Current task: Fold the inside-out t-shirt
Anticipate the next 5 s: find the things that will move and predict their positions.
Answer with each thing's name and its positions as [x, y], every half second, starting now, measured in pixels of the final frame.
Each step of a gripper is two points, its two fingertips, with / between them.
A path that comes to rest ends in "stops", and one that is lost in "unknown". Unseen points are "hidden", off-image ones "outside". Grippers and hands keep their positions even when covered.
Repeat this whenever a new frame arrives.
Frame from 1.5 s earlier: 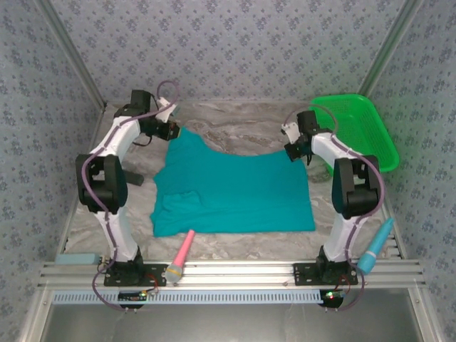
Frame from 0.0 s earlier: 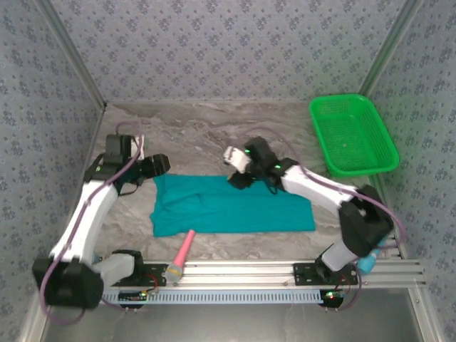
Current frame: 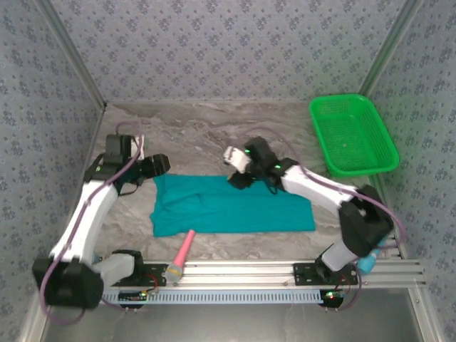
teal t-shirt: [232, 204] [232, 204] [232, 204] [231, 204] [230, 204] [230, 204] [232, 201] [232, 197] [228, 190] [214, 173] [212, 170]
robot's left gripper: [150, 169]/[167, 164] [160, 175]/[166, 170] [161, 179]/[166, 175] [161, 179]/[161, 179] [157, 181]/[163, 176] [169, 180]/[178, 177] [173, 200]/[179, 198] [174, 175]/[184, 173] [175, 182]/[186, 181] [169, 191]/[180, 191] [191, 196]/[203, 196]
robot's right gripper: [231, 178]/[238, 165] [191, 175]/[198, 165] [193, 180]/[193, 179] [197, 192]/[198, 191] [214, 239]/[211, 230] [238, 189]/[248, 184] [269, 188]/[278, 187] [283, 187]/[297, 196] [282, 186]/[290, 194] [257, 137]/[265, 143] [256, 144]/[265, 151]

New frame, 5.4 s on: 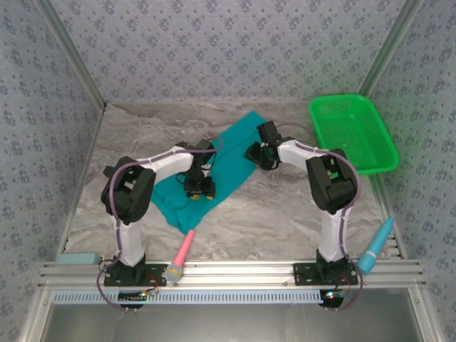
teal t-shirt: [211, 170] [239, 168] [249, 183] [250, 187] [250, 187] [250, 187] [249, 190] [252, 199] [253, 208] [251, 212] [248, 211]
robot's left gripper: [199, 199]/[210, 199] [245, 194]/[256, 194] [273, 218]/[284, 218] [255, 193]/[267, 203] [237, 231]/[234, 251] [241, 243]/[234, 260] [239, 256]/[239, 257] [235, 255]/[235, 256] [229, 259]/[229, 260] [235, 215]/[235, 216] [237, 185]/[237, 186]
robot's right gripper: [248, 158]/[256, 163] [253, 138]/[260, 143] [256, 141]/[265, 146] [278, 138]/[290, 141] [276, 208]/[280, 188] [291, 246]/[283, 226] [286, 239]/[285, 236] [287, 247]/[287, 246] [283, 242]/[283, 241] [279, 219]/[279, 218] [273, 200]/[273, 199]

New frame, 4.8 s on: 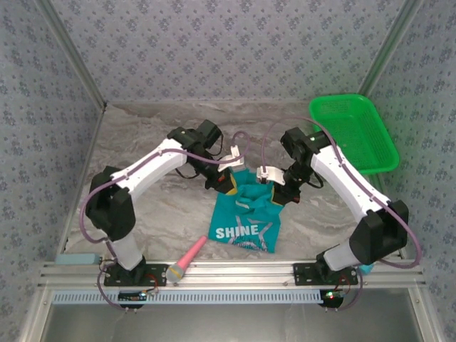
teal t-shirt: [248, 212] [248, 211] [249, 207] [252, 195] [254, 188] [254, 188] [254, 188] [253, 188] [251, 187] [250, 187] [247, 195]
robot's left gripper: [235, 191]/[235, 192] [236, 178]/[237, 179] [237, 172]/[237, 173] [234, 165]/[235, 167] [224, 151]/[229, 154] [237, 162]/[243, 163] [231, 179]/[237, 181] [231, 180]/[236, 182] [226, 177]/[232, 178] [219, 158]/[226, 157] [216, 172]/[223, 171]
robot's right gripper: [273, 203]/[273, 202] [276, 195]/[276, 195] [277, 185]/[277, 185] [281, 169]/[284, 165] [287, 141]/[313, 133] [280, 158]/[294, 162] [278, 161]/[287, 163] [275, 154]/[276, 154] [279, 156]/[285, 159] [273, 156]/[283, 159] [261, 166]/[264, 166]

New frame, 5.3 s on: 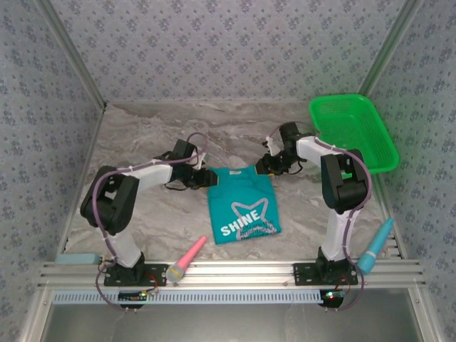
teal t-shirt: [243, 204] [242, 203] [241, 203] [239, 197] [240, 169] [232, 158] [229, 182] [227, 182] [230, 184] [239, 199] [241, 197]
robot's left gripper: [210, 185]/[217, 183] [204, 180]/[211, 178] [210, 177]/[217, 175] [211, 173]/[212, 172] [214, 131]/[214, 131] [223, 166]/[223, 167] [215, 188]/[220, 203] [208, 202]/[210, 222] [209, 202]/[209, 217] [218, 213]/[218, 213] [212, 195]/[212, 196]
robot's right gripper: [256, 174]/[262, 174] [261, 158]/[270, 158] [251, 168]/[259, 169] [254, 167]/[254, 167] [254, 122]/[254, 122] [255, 155]/[259, 149] [263, 184]/[266, 169] [267, 206]/[262, 192] [262, 208]/[260, 203] [267, 217]/[267, 216] [267, 210]/[267, 210]

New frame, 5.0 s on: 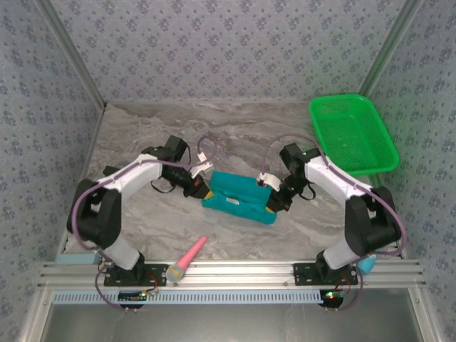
teal t-shirt: [241, 197] [240, 200] [240, 229] [245, 229] [249, 229] [249, 229] [249, 226] [252, 219] [252, 218] [241, 204] [227, 185]
robot's left gripper: [212, 195]/[212, 195] [215, 208]/[215, 208] [211, 215]/[211, 215] [219, 207]/[219, 208] [210, 181]/[220, 193] [201, 172]/[218, 177] [215, 210]/[229, 212] [203, 194]/[219, 193] [178, 176]/[200, 175] [161, 178]/[186, 175] [139, 184]/[163, 176]
robot's right gripper: [267, 210]/[267, 210] [260, 225]/[260, 224] [271, 223]/[271, 222] [275, 231]/[276, 231] [279, 210]/[285, 202] [271, 219]/[273, 212] [276, 218]/[278, 214] [276, 197]/[285, 188] [258, 212]/[273, 212] [247, 217]/[261, 217] [221, 181]/[234, 182]

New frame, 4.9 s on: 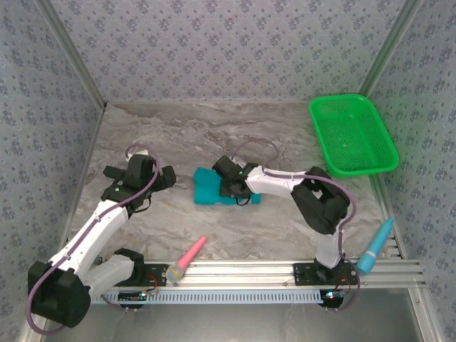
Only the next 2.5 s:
green plastic basket: [353, 134] [353, 134] [353, 134] [353, 133] [354, 128] [355, 124]
robot's left gripper: [144, 180]/[169, 173] [131, 184]/[157, 179] [135, 177]/[160, 178] [140, 164]/[163, 166] [136, 163]/[159, 164] [133, 163]/[157, 163]
robot's right gripper: [227, 190]/[240, 192] [220, 163]/[246, 161] [309, 170]/[335, 175] [307, 175]/[331, 177] [299, 164]/[323, 163] [302, 162]/[326, 163]

